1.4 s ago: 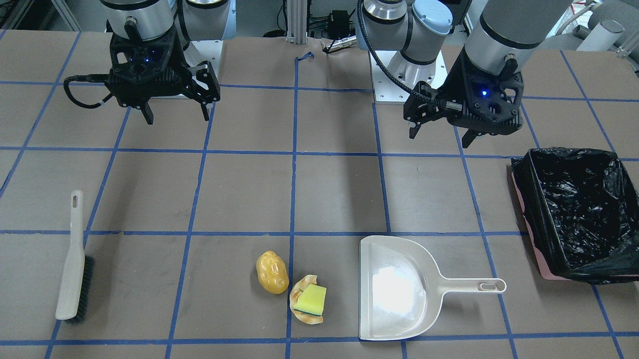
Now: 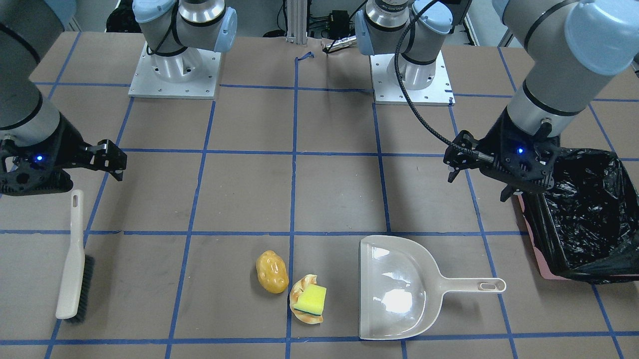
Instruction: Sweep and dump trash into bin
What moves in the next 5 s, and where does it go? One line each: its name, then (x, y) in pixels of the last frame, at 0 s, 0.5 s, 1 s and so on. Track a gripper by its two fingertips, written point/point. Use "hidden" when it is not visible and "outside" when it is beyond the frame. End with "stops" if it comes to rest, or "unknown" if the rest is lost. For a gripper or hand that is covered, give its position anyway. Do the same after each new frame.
white hand brush: (74, 267) (74, 267) (74, 267) (74, 267) (74, 267) (74, 267) (71, 263) (69, 260) (66, 256) (84, 253) (111, 252)
robot's left gripper: (497, 200)/(450, 182) (491, 242)/(455, 209) (495, 259)/(472, 220) (492, 291)/(479, 250) (486, 312)/(476, 270) (488, 314)/(477, 272) (489, 310)/(478, 269) (486, 310)/(476, 272) (480, 303)/(474, 276) (478, 297)/(475, 282) (478, 291)/(477, 288)
robot's right gripper: (120, 175)/(71, 179) (91, 210)/(45, 216) (95, 207)/(53, 215) (95, 203)/(57, 211) (86, 205)/(66, 208) (87, 205)/(68, 209) (84, 206)/(71, 208) (76, 204)/(63, 206) (79, 193)/(66, 194) (111, 191)/(98, 190) (147, 191)/(135, 189)

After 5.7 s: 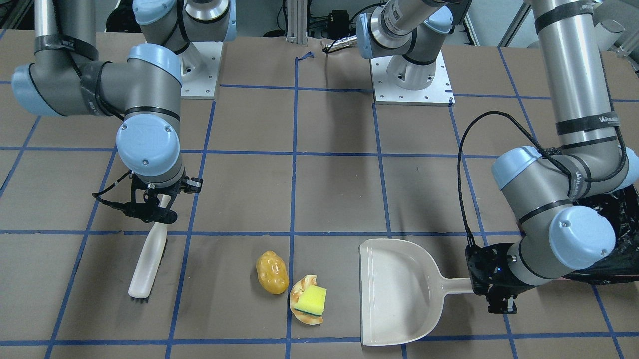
white hand brush: (152, 250) (181, 252) (210, 253) (235, 258) (254, 263) (266, 263) (278, 263) (290, 263) (301, 263) (314, 260) (326, 256)
yellow-brown potato: (273, 272) (273, 272) (273, 272) (273, 272) (277, 274) (286, 278) (299, 279) (312, 280) (324, 280) (337, 279) (349, 277)
yellow sponge: (312, 299) (312, 299) (312, 299) (312, 299) (312, 300) (314, 301) (321, 307) (327, 314) (334, 320) stops
curved croissant: (303, 299) (303, 299) (303, 299) (303, 299) (303, 300) (305, 301) (313, 306) (320, 310) (328, 315) (332, 316) (335, 317)
robot's right gripper: (180, 188)/(169, 185) (207, 186)/(196, 183) (234, 191)/(223, 188) (259, 201)/(249, 197) (281, 206)/(271, 202) (292, 207)/(282, 203) (303, 210)/(293, 207) (311, 209)/(301, 206) (316, 206)/(305, 204) (324, 201)/(314, 200) (330, 198)/(320, 197)

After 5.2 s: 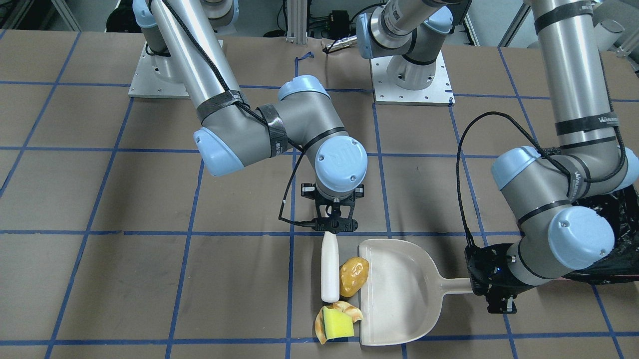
white hand brush: (330, 254) (339, 253) (348, 253) (358, 251) (371, 249) (383, 247) (382, 248) (366, 251) (324, 258) (314, 275) (304, 293)
yellow-brown potato: (353, 276) (363, 276) (372, 276) (382, 277) (393, 277) (404, 278) (408, 278) stops
robot's right gripper: (334, 197)/(323, 196) (343, 194)/(333, 193) (352, 195)/(342, 194) (366, 196)/(356, 195) (381, 194)/(371, 193) (398, 189)/(387, 188) (404, 187)/(393, 186) (380, 191)/(369, 190) (331, 195)/(320, 194) (298, 209)/(286, 210) (284, 228)/(273, 230)

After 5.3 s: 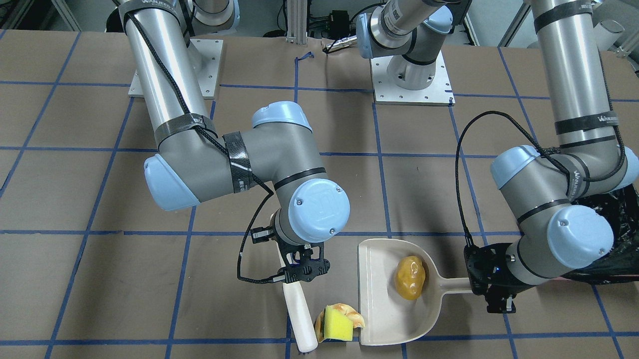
white hand brush: (298, 304) (302, 307) (306, 310) (315, 304) (327, 297) (338, 291) (349, 285) (359, 279) (367, 272) (372, 266) (338, 264)
yellow sponge: (338, 324) (338, 324) (338, 324) (343, 319) (352, 312) (363, 306) (374, 300) (383, 299) (392, 299) (399, 300) (400, 300)
curved croissant: (337, 318) (338, 318) (339, 317) (345, 312) (354, 305) (364, 298) (375, 292) (384, 293) (392, 294) (397, 295) (397, 296)
robot's right gripper: (283, 230)/(272, 233) (288, 236)/(277, 239) (294, 238)/(282, 240) (306, 233)/(295, 235) (319, 227)/(308, 228) (334, 221)/(323, 222) (348, 218)/(337, 218) (363, 212)/(352, 212) (381, 207)/(370, 206) (382, 201)/(371, 201) (340, 198)/(329, 197)

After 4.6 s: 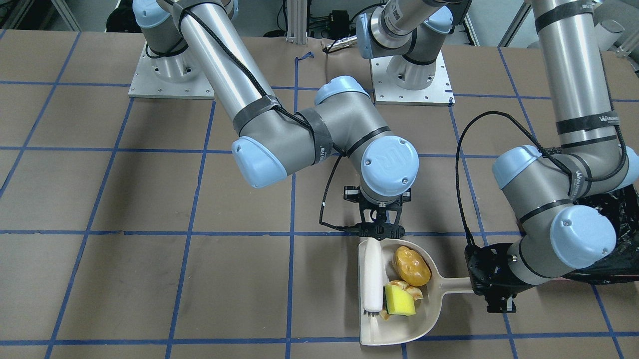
white hand brush: (373, 264) (328, 264) (264, 264) (188, 263) (112, 262) (74, 262) stops
white dustpan: (405, 290) (405, 290) (405, 292) (405, 295) (405, 298) (405, 300) (405, 303) (407, 305) (408, 307) (428, 301) (455, 293)
yellow-brown potato: (412, 266) (412, 266) (411, 267) (410, 269) (410, 270) (410, 273) (410, 276) (411, 278) (412, 280) (430, 271) (453, 260)
yellow sponge: (400, 300) (400, 300) (400, 302) (400, 304) (401, 307) (402, 310) (403, 314) (405, 317) (407, 320) (428, 313) (455, 304)
curved croissant: (398, 295) (396, 296) (396, 298) (397, 300) (398, 303) (399, 306) (399, 310) (401, 312) (402, 315) (422, 309) (448, 300)
robot's left gripper: (476, 291)/(475, 288) (475, 291)/(474, 288) (473, 292)/(472, 288) (472, 291)/(471, 288) (471, 292)/(470, 288) (473, 293)/(472, 289) (473, 294)/(472, 290) (474, 296)/(472, 292) (477, 296)/(475, 292) (495, 285)/(494, 282) (520, 270)/(518, 267)
robot's right gripper: (377, 200)/(366, 200) (327, 197)/(316, 196) (255, 199)/(243, 196) (182, 210)/(170, 207) (116, 204)/(103, 202) (90, 198)/(78, 198) stops

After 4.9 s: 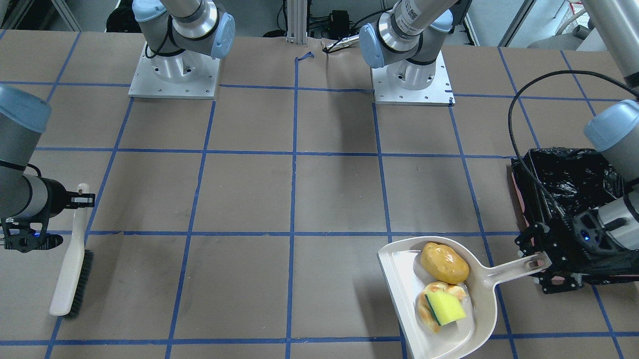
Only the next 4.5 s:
white dustpan: (445, 296) (487, 284) (529, 272) (562, 254) (587, 230) (609, 208) (624, 189) (631, 181) stops
yellow-brown potato: (444, 263) (482, 249) (520, 235) (553, 218) (580, 198) (604, 178) (615, 160) (618, 154) (615, 156) (613, 159)
yellow sponge: (445, 307) (489, 294) (532, 281) (568, 262) (598, 237) (623, 213) (634, 192) (636, 185) (630, 188) (625, 191)
curved croissant: (438, 303) (480, 291) (522, 279) (557, 261) (587, 238) (612, 215) (623, 196) (625, 189) (621, 191) (617, 192)
robot's left gripper: (511, 275)/(510, 271) (557, 256)/(554, 252) (589, 239)/(586, 236) (630, 219)/(627, 216) outside outside outside outside outside outside
robot's right gripper: (89, 201)/(77, 201) (90, 201)/(78, 201) (92, 202)/(76, 201) (94, 202)/(74, 201) (94, 202)/(72, 202) (96, 202)/(70, 202) (96, 202)/(70, 202) (93, 203)/(61, 202) (80, 193)/(33, 190) (62, 161)/(8, 157)

